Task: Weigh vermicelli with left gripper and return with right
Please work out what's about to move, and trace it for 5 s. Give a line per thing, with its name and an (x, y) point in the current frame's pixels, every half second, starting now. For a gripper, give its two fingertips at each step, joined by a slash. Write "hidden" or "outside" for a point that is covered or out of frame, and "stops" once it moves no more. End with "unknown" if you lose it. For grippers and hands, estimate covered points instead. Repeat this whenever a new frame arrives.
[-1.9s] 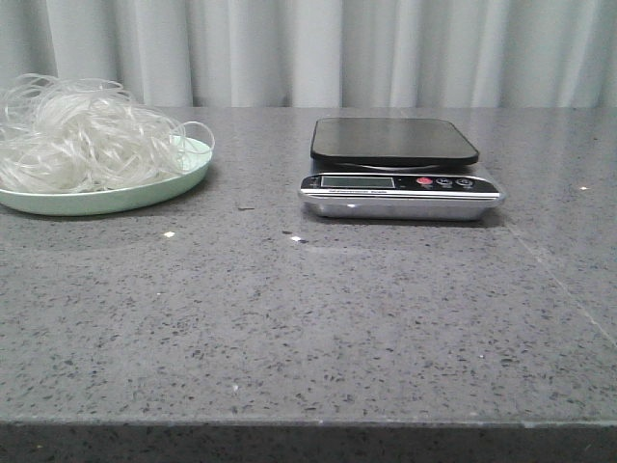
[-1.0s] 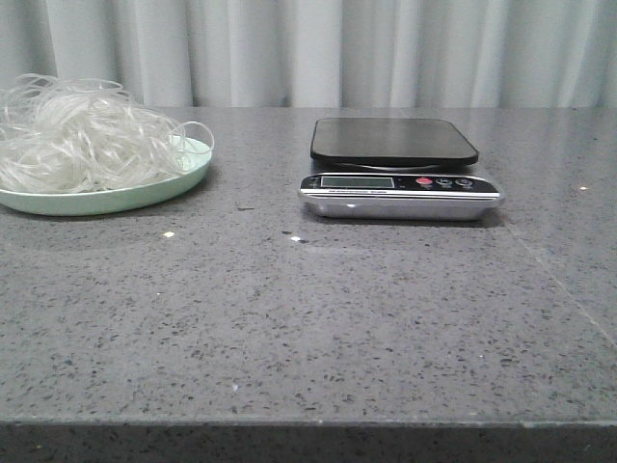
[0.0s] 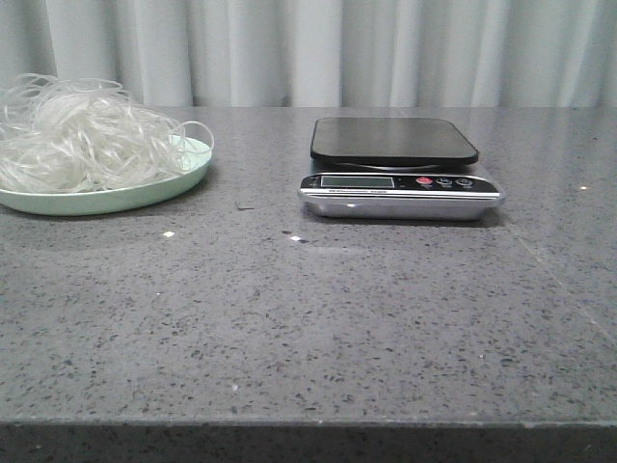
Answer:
white vermicelli bundle: (87, 142) (86, 144) (85, 149) (85, 153) (82, 142) (140, 3) (322, 30) (397, 108) (400, 108) (400, 101) (400, 101)
left gripper: outside outside (131, 138)/(34, 129) (135, 145)/(39, 133) (100, 125)/(69, 121) outside (405, 21)/(378, 17) (413, 83)/(374, 77) (428, 83)/(355, 78) (432, 1)/(353, 3) outside

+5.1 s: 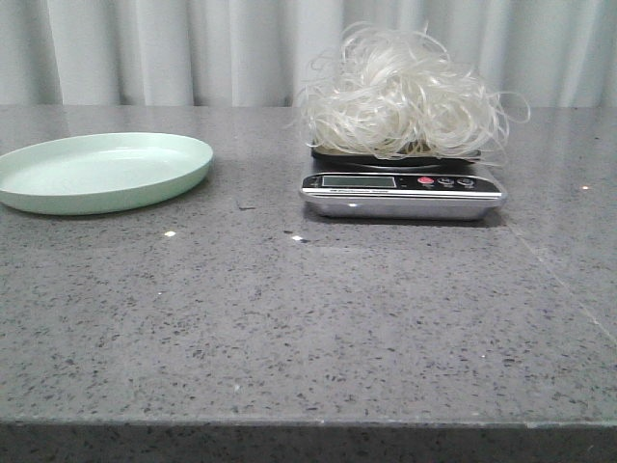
white vermicelli bundle: (400, 101) (400, 101) (400, 101) (400, 101) (400, 101) (398, 99) (396, 97) (393, 95) hidden (111, 58) (107, 98)
right gripper: outside outside outside outside outside outside outside (395, 72)/(424, 73) outside (112, 12)/(137, 16) (100, 56)/(140, 53)

